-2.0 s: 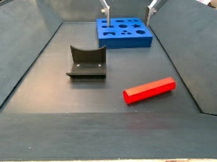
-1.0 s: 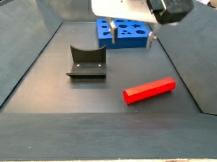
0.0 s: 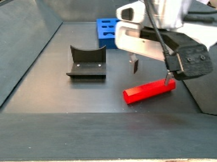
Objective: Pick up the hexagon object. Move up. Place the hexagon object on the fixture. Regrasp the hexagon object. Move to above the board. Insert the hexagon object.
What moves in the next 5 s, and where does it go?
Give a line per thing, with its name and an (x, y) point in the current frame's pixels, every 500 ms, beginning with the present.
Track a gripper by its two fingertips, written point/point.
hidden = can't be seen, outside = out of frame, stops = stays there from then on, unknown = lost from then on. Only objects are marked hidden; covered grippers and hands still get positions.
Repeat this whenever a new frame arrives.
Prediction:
red hexagonal peg: (150, 90) (150, 90) (150, 90) (150, 90) (150, 94) (152, 92) (149, 88) (150, 82) (152, 73) (155, 62) (159, 46)
gripper: (136, 72)/(164, 82) (133, 83)/(161, 93) (140, 85)/(167, 96) (143, 85)/(167, 99) (149, 90)/(160, 96) (150, 88)/(160, 94) (148, 84)/(158, 91) (148, 79)/(158, 85) (150, 71)/(161, 77) (152, 60)/(164, 66) (157, 45)/(171, 51)

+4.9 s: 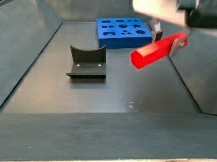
red hexagonal peg: (159, 49) (158, 34) (148, 25) (132, 20) (116, 15) (106, 15) (98, 17) (91, 21) (89, 34) (89, 48) (87, 50)
gripper: (156, 49)/(169, 55) (161, 34)/(176, 39) (141, 23)/(155, 26) (124, 17)/(138, 19) (109, 14)/(122, 16) (99, 16)/(112, 17) (91, 15)/(104, 16) (83, 14)/(96, 15) (83, 26)/(95, 26) (83, 46)/(94, 45) (82, 49)/(93, 49)

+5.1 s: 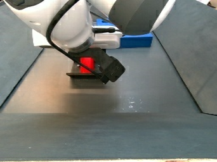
gripper: (82, 49)/(93, 49) (73, 41)/(98, 41) (69, 22)/(97, 21) outside outside outside outside outside outside outside (73, 13)/(101, 10)

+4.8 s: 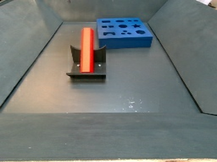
red hexagonal peg: (87, 50) (87, 50) (88, 50) (86, 40) (82, 25) (83, 14) (84, 4) hidden hidden hidden hidden
gripper: (72, 3)/(100, 0) (75, 25)/(101, 23) (77, 40)/(100, 38) (81, 33)/(92, 33) (76, 13)/(89, 13) outside outside outside outside outside outside

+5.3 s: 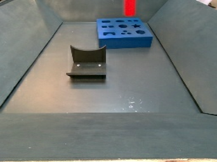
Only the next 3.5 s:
red hexagonal peg: (131, 0) (140, 4) (142, 11) (142, 15) (142, 16) (141, 18) (141, 20) (138, 25)
blue board with shaped holes: (124, 32) (124, 32) (124, 32) (124, 32) (124, 33) (123, 33) (122, 34) (119, 35)
gripper: outside outside outside (137, 1)/(147, 1) (139, 1)/(148, 2) (141, 4)/(150, 5) (137, 13)/(146, 15) (133, 19)/(142, 21)

